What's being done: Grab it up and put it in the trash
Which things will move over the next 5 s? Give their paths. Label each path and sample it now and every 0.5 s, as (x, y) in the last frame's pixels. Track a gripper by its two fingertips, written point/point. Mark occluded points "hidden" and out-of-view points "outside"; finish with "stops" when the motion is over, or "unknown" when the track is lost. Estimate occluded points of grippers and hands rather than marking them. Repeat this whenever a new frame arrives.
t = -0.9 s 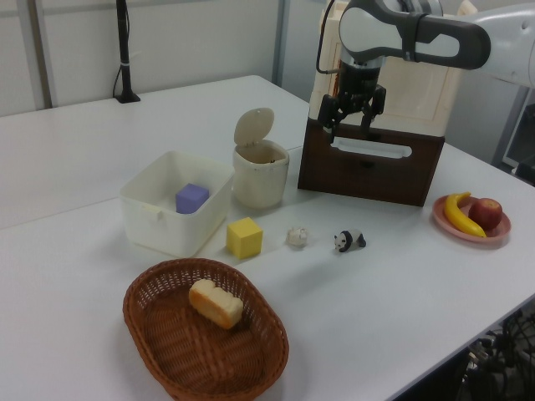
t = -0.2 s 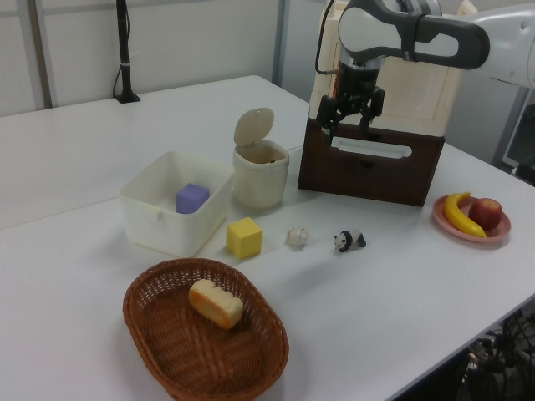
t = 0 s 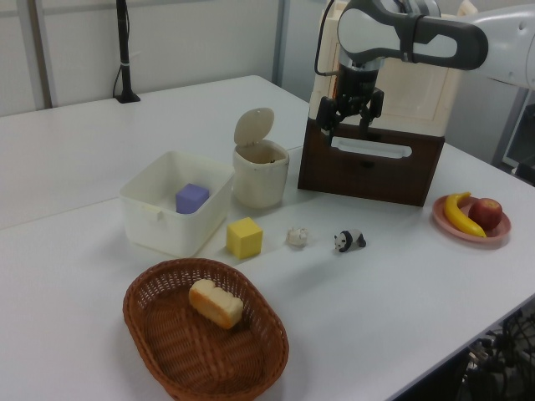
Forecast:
white crumpled paper ball: (298, 236) (298, 236) (298, 236) (298, 236) (298, 236) (298, 236) (295, 233) (288, 168) hidden hidden hidden
gripper: (360, 136)/(328, 144) (357, 141)/(326, 148) (354, 148)/(324, 157) (344, 167)/(318, 177) (323, 201)/(298, 213) (305, 228)/(284, 244) (298, 233)/(295, 235) (290, 168)/(288, 170) (283, 132)/(264, 139) (297, 133)/(269, 142) (347, 142)/(316, 151)

